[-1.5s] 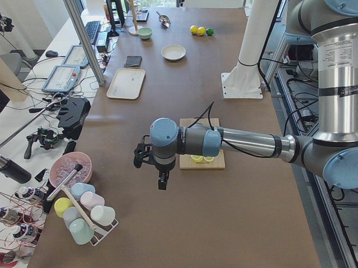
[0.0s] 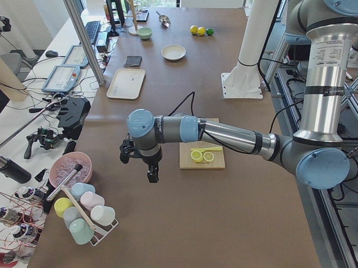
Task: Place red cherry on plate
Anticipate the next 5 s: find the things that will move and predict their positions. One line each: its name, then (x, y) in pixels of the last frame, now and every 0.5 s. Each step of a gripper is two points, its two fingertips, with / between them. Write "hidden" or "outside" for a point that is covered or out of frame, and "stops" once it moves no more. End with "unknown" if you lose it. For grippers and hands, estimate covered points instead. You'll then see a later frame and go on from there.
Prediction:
cream round plate: (173, 52) (173, 52) (173, 52) (173, 52) (173, 52) (173, 52) (173, 52) (173, 52) (172, 53) (171, 56) (173, 64)
left gripper: (153, 183)/(153, 179) (153, 183)/(153, 180) (153, 184)/(153, 181) (152, 181)/(152, 178) (151, 178)/(151, 174) (150, 176)/(150, 173) (149, 175)/(150, 172) (148, 174)/(149, 171) (148, 173)/(149, 170) (148, 171)/(148, 168) (155, 156)/(155, 153)
right gripper: (181, 7)/(181, 6) (181, 7)/(181, 6) (181, 7)/(181, 6) (181, 9)/(181, 8) (180, 17)/(180, 16) (178, 29)/(178, 27) (176, 40)/(176, 39) (173, 46)/(173, 44) (172, 48)/(172, 46) (170, 49)/(170, 47) (174, 56)/(174, 55)

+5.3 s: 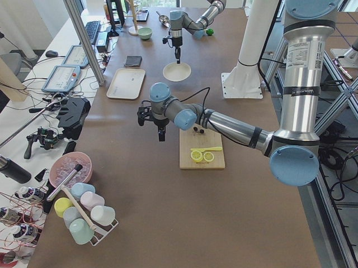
cream round plate: (177, 71) (184, 79) (185, 82) stops
dark red cherry: (195, 129) (195, 129) hidden hidden hidden (194, 127) (191, 106) (187, 86) (185, 80) (184, 83) (183, 83)
dark red cherry: (201, 131) (201, 131) (201, 131) (201, 131) (202, 131) (202, 129) (197, 109) (192, 88) (189, 82) (187, 86) (187, 86)
left gripper: (162, 141)/(162, 138) (185, 132)/(185, 129) (191, 132)/(191, 130) (196, 135)/(196, 132) (195, 132)/(195, 129) (194, 128)/(194, 126) (191, 107)/(191, 105) (187, 87)/(187, 85) (181, 82)/(182, 80) (174, 89)/(175, 87) (154, 125)/(154, 123)
right gripper: (178, 64)/(178, 62) (186, 71)/(186, 70) (185, 72)/(185, 70) (184, 72)/(184, 70) (183, 71)/(183, 69) (183, 70)/(183, 68) (180, 62)/(180, 60) (177, 54)/(177, 53) (175, 47)/(175, 45) (174, 40)/(174, 38) (170, 32)/(171, 31)

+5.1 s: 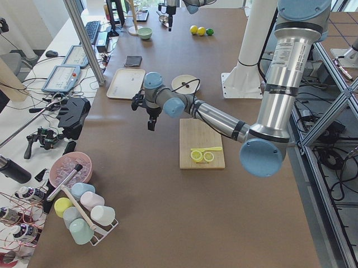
left gripper: (151, 131)/(151, 128) (145, 163)/(145, 160) (138, 195)/(139, 191) (143, 202)/(144, 198) (151, 203)/(152, 199) (163, 200)/(165, 196) (163, 196)/(164, 193) (158, 192)/(159, 188) (158, 196)/(159, 192) (158, 201)/(159, 198) (158, 207)/(158, 203)
right gripper: (169, 31)/(170, 30) (173, 23)/(173, 22) (177, 15)/(177, 14) (176, 12)/(176, 11) (176, 11)/(176, 10) (177, 11)/(177, 10) (178, 9)/(178, 8) (179, 8)/(179, 7) stops

